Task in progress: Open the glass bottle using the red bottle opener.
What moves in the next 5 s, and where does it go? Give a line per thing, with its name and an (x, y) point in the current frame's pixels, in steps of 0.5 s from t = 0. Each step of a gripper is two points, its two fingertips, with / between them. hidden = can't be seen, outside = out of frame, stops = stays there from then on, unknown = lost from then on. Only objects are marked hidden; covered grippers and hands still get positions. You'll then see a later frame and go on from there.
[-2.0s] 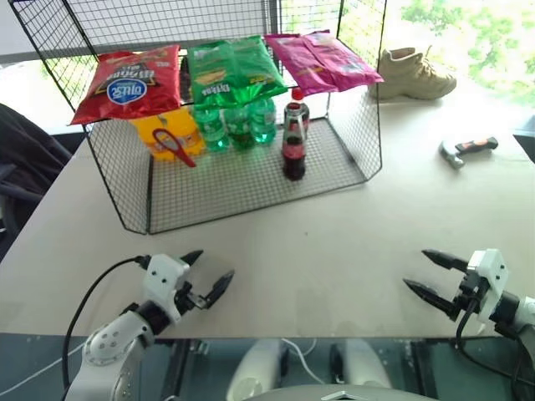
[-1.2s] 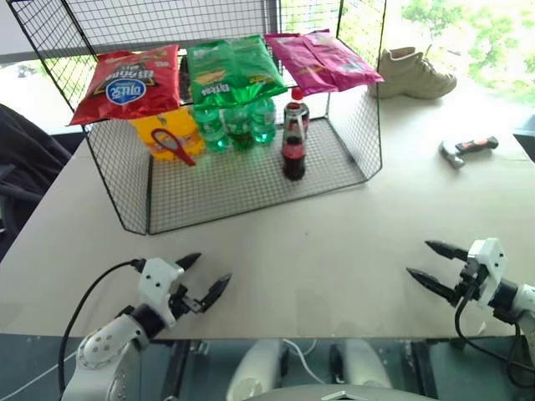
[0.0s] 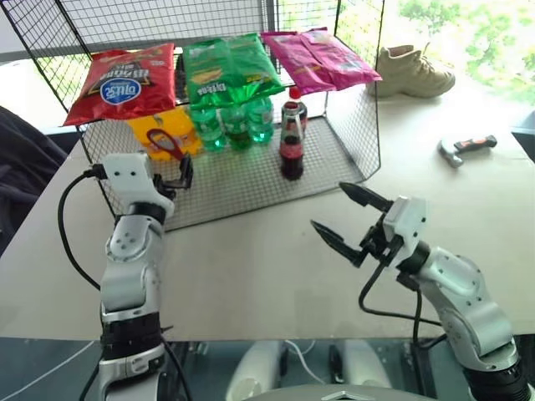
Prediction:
red bottle opener: (168, 145) (167, 145) (167, 145) (157, 138) (144, 134) (125, 137) (210, 159) (254, 181) (294, 207) (306, 217) (312, 222)
left gripper: (142, 152)/(188, 153) (144, 139)/(186, 137) (150, 137)/(184, 134) (159, 135)/(166, 134) (141, 127)/(150, 125) (120, 130)/(130, 130) (218, 153)/(225, 155) (270, 178)/(277, 181) (313, 207)/(320, 211) (327, 217)/(333, 222) (334, 223)/(340, 228)
right gripper: (339, 183)/(310, 220) (334, 184)/(303, 220) (333, 183)/(302, 218) (330, 183)/(299, 218) (329, 183)/(299, 218) (329, 185)/(299, 220) (344, 189)/(317, 221) (329, 216)/(315, 249) (304, 243)/(303, 279) (295, 251)/(294, 283) (296, 251)/(296, 263)

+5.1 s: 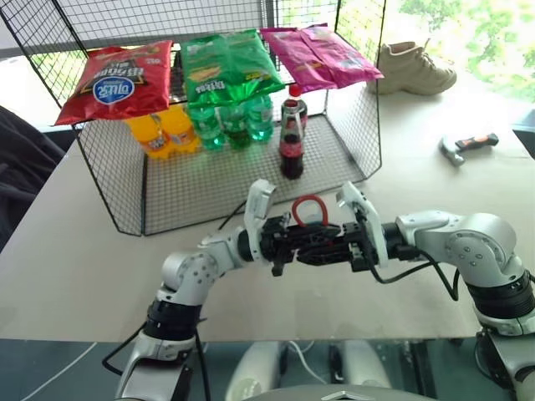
red bottle opener: (313, 223) (329, 212) (361, 192) (421, 156) (416, 158) (415, 159) (417, 153) (421, 139) (419, 140) (417, 142) (416, 143)
glass cola bottle: (292, 144) (292, 144) (292, 144) (292, 144) (292, 144) (293, 145) (302, 162) (321, 203) stops
red metal bottle cap: (292, 104) (292, 104) (292, 104) (292, 104) (291, 104) (291, 106) (303, 124) (327, 169) (330, 171) stops
left gripper: (335, 224)/(341, 229) (321, 211)/(329, 223) (300, 191)/(313, 209) (270, 160)/(298, 176) (273, 135)/(304, 152) (288, 129)/(319, 142) (297, 145)/(325, 158) (320, 181)/(350, 206) (325, 174)/(355, 206) (329, 168)/(359, 202) (327, 175)/(356, 202)
right gripper: (297, 251)/(296, 259) (311, 235)/(309, 241) (341, 207)/(338, 211) (405, 159)/(397, 163) (401, 158)/(393, 162) (400, 158)/(392, 162) (402, 152)/(394, 155) (406, 138)/(398, 142) (404, 139)/(396, 142) stops

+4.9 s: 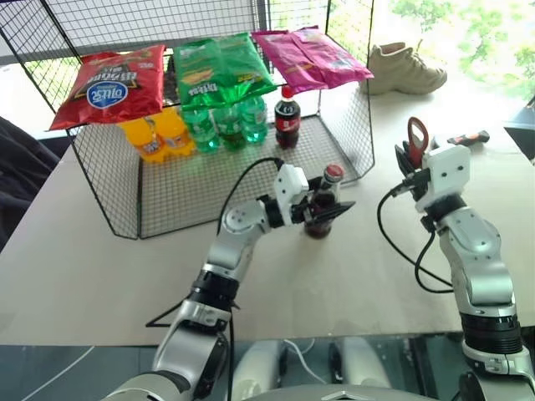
red bottle opener: (417, 143) (410, 145) (410, 145) (394, 153) (379, 161) (351, 175) (344, 175) (337, 175) (338, 173) (341, 171) (343, 170)
right gripper: (403, 141)/(395, 145) (396, 144)/(389, 147) (396, 144)/(388, 147) (382, 151)/(374, 154) (367, 157)/(361, 161) (344, 170)/(339, 175) (343, 163)/(338, 168) (342, 155)/(337, 161) (341, 151)/(337, 158) (342, 147)/(338, 154) (343, 143)/(339, 150)

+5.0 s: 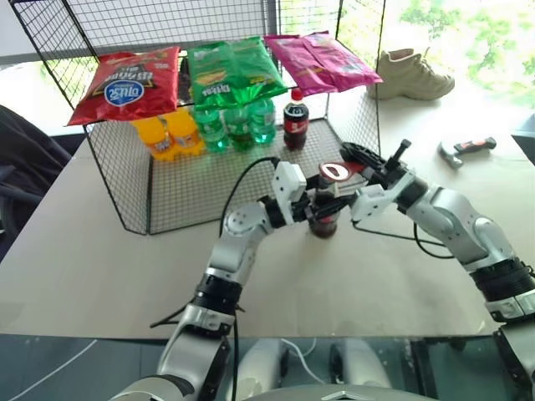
red bottle opener: (343, 170) (345, 170) (346, 166) (359, 158) (372, 150) (371, 153) (368, 154) (366, 155) (366, 155) (368, 157) (371, 159)
red metal bottle cap: (331, 170) (334, 170) (336, 167) (337, 168) (339, 170) hidden hidden hidden hidden hidden (273, 275)
left gripper: (330, 174)/(357, 195) (332, 173)/(359, 194) (334, 170)/(360, 190) (335, 170)/(362, 191) (336, 170)/(363, 191) (336, 170)/(362, 191) (336, 170)/(363, 191) (336, 170)/(362, 190) (331, 175)/(361, 206) (323, 182)/(352, 214) (313, 190)/(339, 221)
right gripper: (343, 143)/(339, 150) (344, 140)/(342, 148) (346, 138)/(344, 145) (361, 129)/(358, 136) (376, 120)/(372, 126) (373, 124)/(369, 131) (369, 126)/(364, 133) (365, 128)/(360, 134) (365, 129)/(360, 134) (367, 131)/(362, 137) (371, 134)/(366, 140)

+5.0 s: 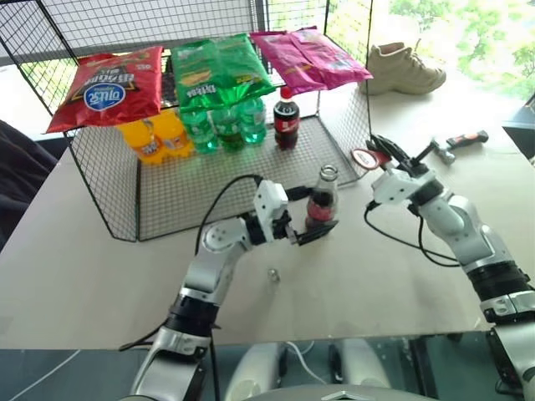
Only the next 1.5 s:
red bottle opener: (371, 159) (367, 185) (363, 211) (361, 226)
red metal bottle cap: (273, 275) (280, 281) (286, 288) (290, 292)
left gripper: (313, 190)/(339, 221) (280, 193)/(307, 222) (247, 197)/(276, 223) (222, 205)/(251, 230)
right gripper: (371, 134)/(366, 140) (386, 160)/(372, 173) (401, 185)/(378, 207) (415, 207)/(388, 234)

